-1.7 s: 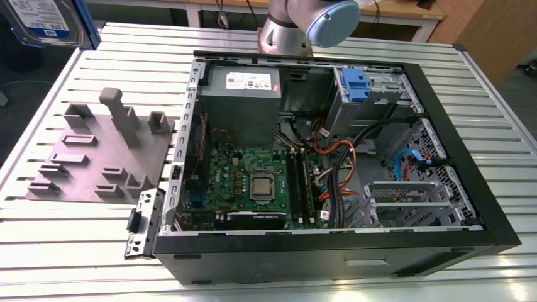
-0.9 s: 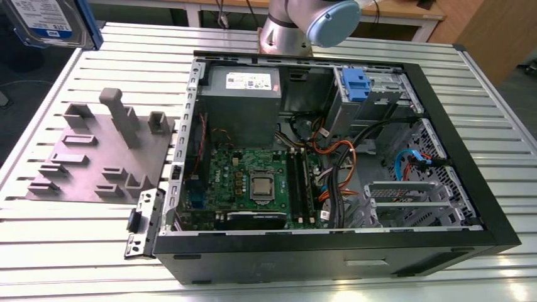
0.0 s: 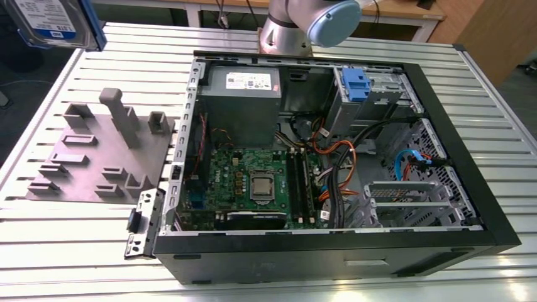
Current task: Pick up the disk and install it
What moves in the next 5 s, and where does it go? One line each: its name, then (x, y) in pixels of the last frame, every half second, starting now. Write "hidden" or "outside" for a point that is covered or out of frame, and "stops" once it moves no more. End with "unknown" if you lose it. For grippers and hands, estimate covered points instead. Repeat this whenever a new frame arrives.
hard drive in blue caddy: (55, 18) (56, 18) (58, 18) (60, 18) (61, 18) (62, 18) (63, 18) stops

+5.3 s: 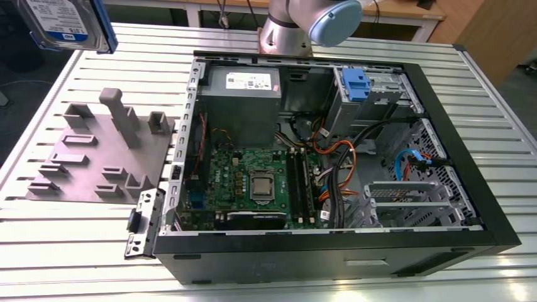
hard drive in blue caddy: (67, 18) (68, 18) (69, 18) (70, 18) (71, 18) (71, 18) (73, 18) (75, 19) (77, 19) stops

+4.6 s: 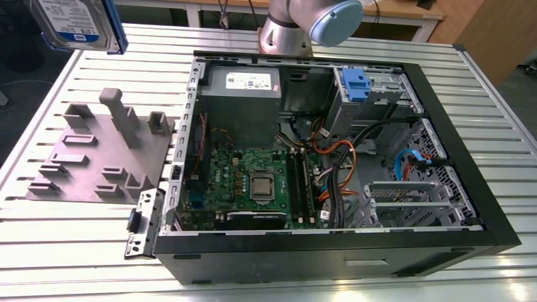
hard drive in blue caddy: (78, 19) (80, 19) (81, 19) (83, 19) (84, 19) (85, 19) (87, 19) (88, 19) stops

